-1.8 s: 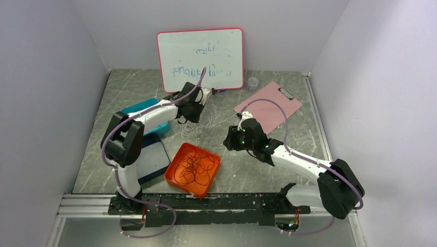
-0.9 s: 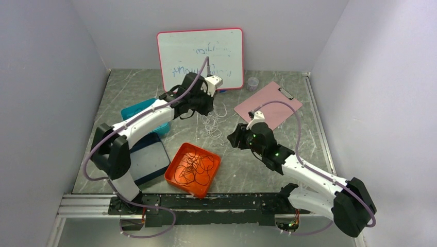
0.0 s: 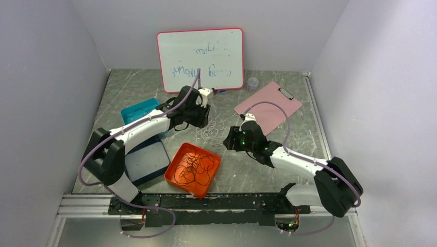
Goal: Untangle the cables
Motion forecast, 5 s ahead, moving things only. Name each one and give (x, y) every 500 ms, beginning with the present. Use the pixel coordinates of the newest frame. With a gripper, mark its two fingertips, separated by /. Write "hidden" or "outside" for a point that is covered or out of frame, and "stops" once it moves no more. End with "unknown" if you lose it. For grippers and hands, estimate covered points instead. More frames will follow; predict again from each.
long white cable: (210, 127) (208, 126) (208, 126) (208, 126) (209, 123) (210, 121) (210, 120) stops
robot's left gripper: (203, 121)/(208, 123) (192, 123)/(198, 125) (189, 126)/(196, 128) (188, 121)/(198, 125) (194, 113)/(203, 118) (203, 109)/(211, 117) (203, 110)/(212, 116) (204, 115)/(212, 121) (208, 112)/(216, 117) (215, 110)/(215, 110) (214, 86)/(214, 87)
robot's right gripper: (224, 142)/(233, 141) (217, 135)/(224, 135) (220, 129)/(220, 129) (217, 115)/(217, 115) (215, 104)/(215, 104) (215, 93)/(215, 93) (216, 91)/(216, 91) (219, 84)/(219, 84) (219, 84)/(219, 84) (229, 88)/(229, 88) (250, 96)/(259, 98)

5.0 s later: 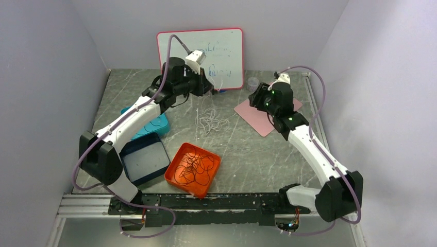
long white cable: (212, 117) (208, 105) (205, 93) (201, 81) (198, 77) (195, 73) (193, 79) (193, 83) (195, 85) (196, 80) (211, 100)
short white cable: (213, 123) (211, 124) (210, 125) (208, 126) (210, 129) (213, 132) (214, 133) (216, 134) (217, 133) (222, 128) (229, 129)
thin white cable: (208, 126) (208, 128) (207, 129) (207, 130) (208, 132) (210, 134) (211, 134) (212, 135) (214, 136) stops
robot's left gripper: (214, 87)/(214, 87) (216, 79)/(216, 79) (216, 65)/(216, 65) (200, 31)/(200, 31) outside outside outside outside outside (169, 1)/(169, 1) (189, 45)/(189, 45)
robot's right gripper: (250, 96)/(259, 99) (220, 113)/(230, 109) (202, 103)/(211, 98) (202, 108)/(205, 107) (214, 128)/(219, 126) (215, 131)/(223, 129) (219, 131)/(229, 128) (215, 122)/(226, 114) (210, 116)/(212, 114) (216, 84)/(217, 84) (226, 93)/(226, 93)

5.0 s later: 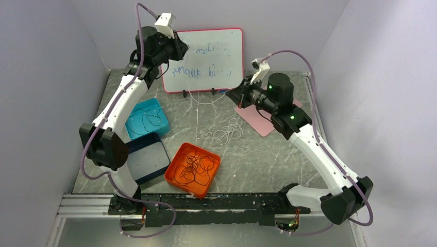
long white cable: (212, 102) (223, 93) (221, 92) (196, 105) (181, 118) (174, 131) (177, 137) (192, 134) (196, 131) (186, 133) (184, 131)
orange tray: (193, 170) (193, 170) (193, 170) (193, 170) (193, 170) (193, 170) (193, 170) (201, 173) (206, 174) stops
dark blue tray: (144, 159) (144, 159) (144, 159) (144, 159) (144, 159) (144, 159) (144, 159) (160, 151) (169, 147) stops
black cable bundle: (194, 169) (194, 169) (194, 169) (194, 169) (194, 169) (194, 169) (194, 169) (202, 171) (206, 173) stops
robot's left gripper: (189, 47)/(189, 47) (192, 66)/(192, 66) (194, 79)/(195, 79) (176, 91)/(176, 91) (156, 129)/(157, 129) (151, 151)/(151, 151) (156, 156)/(156, 156) (174, 142)/(174, 142) (183, 134)/(183, 134) (176, 140)/(176, 140) (164, 137)/(172, 133)
robot's right gripper: (227, 92)/(227, 92) (234, 76)/(234, 76) (234, 66)/(234, 66) (197, 94)/(197, 94) (178, 104)/(178, 103) (172, 109)/(172, 109) (180, 120)/(180, 120) (197, 109)/(197, 109) (209, 103)/(209, 103) (200, 102)/(200, 102) (187, 105)/(187, 105)

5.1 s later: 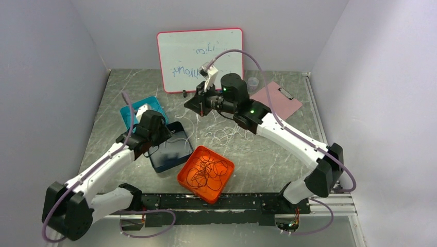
long white cable: (184, 131) (174, 136) (175, 141) (176, 145) stops
short white cable: (233, 132) (233, 132) hidden hidden hidden (233, 132) (233, 132) (233, 132) (233, 132) (234, 129) (239, 121)
robot's left gripper: (162, 137)/(170, 132) (137, 130)/(146, 124) (128, 130)/(138, 123) (130, 131)/(140, 124) (139, 133)/(149, 127) (142, 134)/(153, 128) (153, 134)/(163, 131) (158, 134)/(168, 131) (160, 133)/(169, 130) (162, 132)/(173, 130) (183, 117)/(193, 117)
robot's right gripper: (184, 105)/(184, 105) (159, 118)/(159, 118) (162, 132)/(162, 132) (159, 140)/(159, 140) (168, 150)/(169, 148) (166, 133)/(172, 128) (211, 120)/(219, 119) (247, 126)/(256, 127) (249, 133)/(256, 133) (252, 128)/(252, 128) (254, 106)/(254, 106)

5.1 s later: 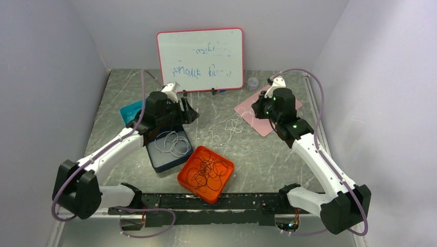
short white cable: (240, 119) (238, 113) (238, 111) (241, 104) (248, 91) (265, 74) (284, 71) (278, 87) (259, 83) (250, 90) (231, 97)
thin white cable: (218, 136) (219, 134) (219, 134) (219, 134) (219, 135) (220, 135) (222, 135) (220, 135) (215, 134) (210, 134) (208, 133)
robot's left gripper: (188, 115)/(199, 115) (218, 113)/(228, 116) (229, 111)/(239, 115) (236, 112)/(241, 114) (235, 120)/(239, 121) (233, 123)/(238, 124) (232, 124)/(237, 125) (227, 108)/(238, 111) (211, 102)/(225, 107) (209, 109)/(222, 114) (175, 102)/(191, 104)
robot's right gripper: (253, 105)/(253, 105) (249, 99)/(249, 99) (245, 98)/(245, 98) (246, 90)/(246, 90) (257, 73)/(257, 73) (275, 58)/(275, 58) (317, 45)/(317, 45) (291, 56)/(291, 56) (263, 66)/(263, 66) (264, 70)/(264, 70) (243, 80)/(244, 80)

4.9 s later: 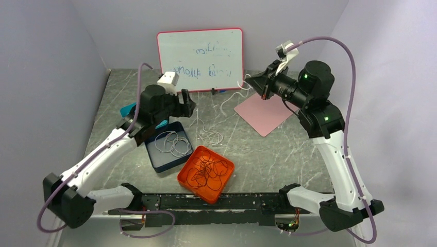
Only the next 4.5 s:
short white cable: (236, 94) (194, 120) (168, 131) (166, 142) (165, 148) (167, 149) (168, 149) stops
robot's left gripper: (179, 101)/(195, 104) (143, 111)/(161, 109) (120, 120)/(138, 113) (121, 121)/(139, 115) (124, 122)/(142, 116) (131, 123)/(149, 118) (135, 123)/(153, 118) (146, 123)/(164, 120) (160, 123)/(176, 122) (158, 123)/(174, 122)
robot's right gripper: (246, 78)/(247, 78) (197, 103)/(198, 103) (174, 110)/(174, 109) (161, 127)/(161, 127) (166, 145)/(166, 145) (170, 154)/(170, 153) (167, 137)/(172, 133) (200, 118)/(207, 115) (211, 122)/(218, 120) (197, 133)/(203, 131)

